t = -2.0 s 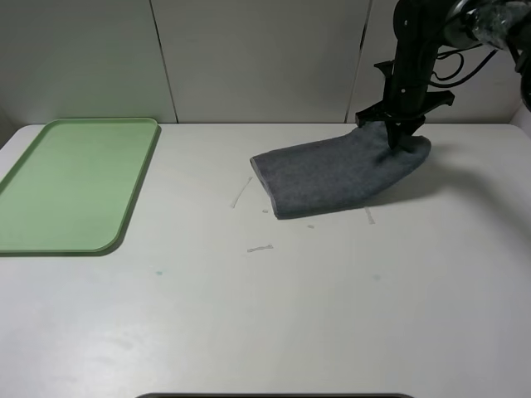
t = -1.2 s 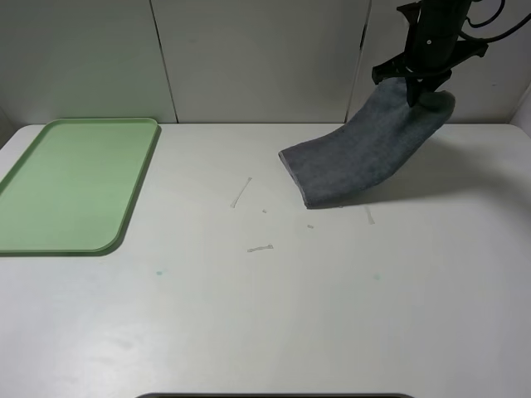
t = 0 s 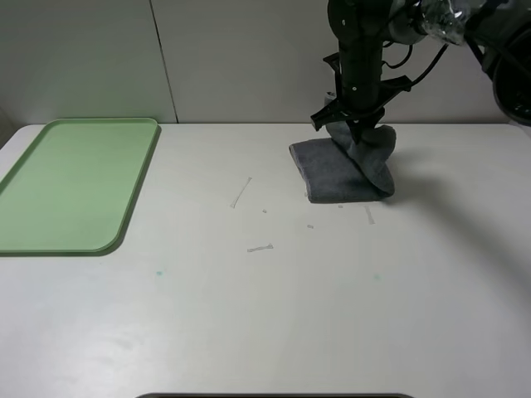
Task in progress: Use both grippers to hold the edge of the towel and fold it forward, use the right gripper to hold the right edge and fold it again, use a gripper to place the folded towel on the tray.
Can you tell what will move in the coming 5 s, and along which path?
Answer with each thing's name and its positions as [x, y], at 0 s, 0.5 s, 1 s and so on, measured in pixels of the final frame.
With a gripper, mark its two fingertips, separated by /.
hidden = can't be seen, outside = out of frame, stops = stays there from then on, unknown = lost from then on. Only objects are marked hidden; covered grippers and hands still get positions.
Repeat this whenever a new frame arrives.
right gripper: [356, 143]/[360, 141] [334, 149]/[368, 141] [319, 139]/[372, 129] [315, 108]/[372, 100] [317, 87]/[379, 80] [353, 120]/[421, 110] [389, 152]/[464, 139] [442, 204]/[510, 189] outside outside outside

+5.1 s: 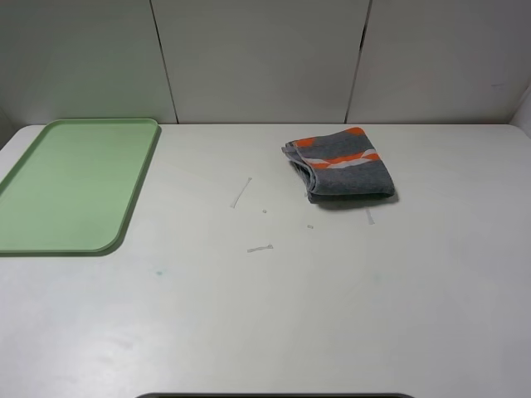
left gripper: outside outside outside outside outside outside outside outside [15, 149]/[56, 161] [106, 137]/[161, 149] [182, 137]/[244, 150]

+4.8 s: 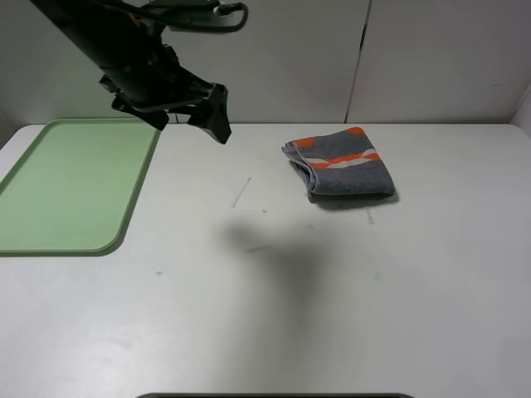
gray towel with orange and white stripes: [341, 167] [341, 167] [341, 167] [341, 164] [342, 165] [341, 166] [339, 167] [338, 166] [330, 171] [312, 188] [296, 207]
left gripper: [161, 129]/[225, 142] [214, 148]/[273, 162] [266, 167]/[321, 182] [277, 160]/[332, 166] [280, 174]/[333, 173] [285, 177]/[332, 176] [295, 179]/[323, 178] [303, 179]/[316, 179] [299, 181]/[306, 181] [277, 197]/[283, 198] [259, 209]/[265, 211]

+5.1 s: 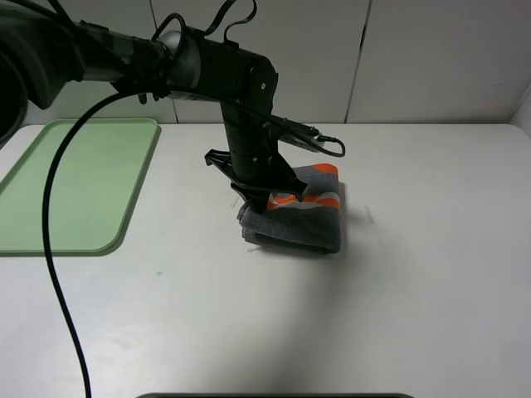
gray towel with orange and white stripes: [293, 211] [291, 210] [291, 210] [290, 211] [290, 211] [291, 211] [294, 211] [297, 211] [297, 210] [286, 212] [254, 209]
left gripper: [256, 211]/[262, 212] [256, 207]/[261, 209] [254, 207]/[264, 209] [246, 205]/[277, 207] [238, 203]/[289, 206] [236, 204]/[297, 206] [242, 208]/[300, 209] [247, 212]/[303, 213] [269, 210]/[296, 211] [271, 210]/[280, 210] [241, 203]/[249, 204]

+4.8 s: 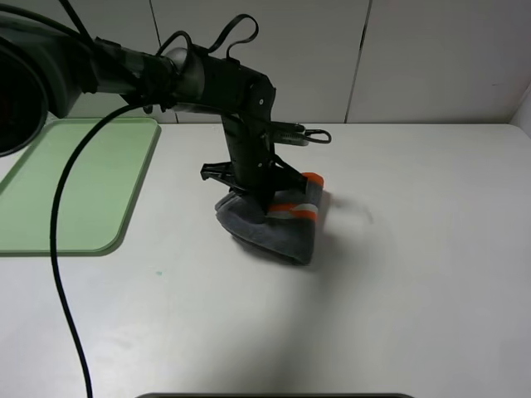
gray towel with orange and white stripes: [273, 216] [233, 201] [194, 187] [153, 173] [107, 166] [85, 163] [79, 163] [71, 171] stops
left gripper: [259, 211]/[267, 212] [222, 194]/[229, 195] [184, 177]/[191, 178] [145, 162]/[152, 163] [99, 153]/[106, 154] [75, 150]/[84, 151] [67, 150]/[79, 151] [16, 146]/[81, 152] [10, 141]/[77, 146] [0, 112]/[67, 116] [0, 92]/[59, 96]

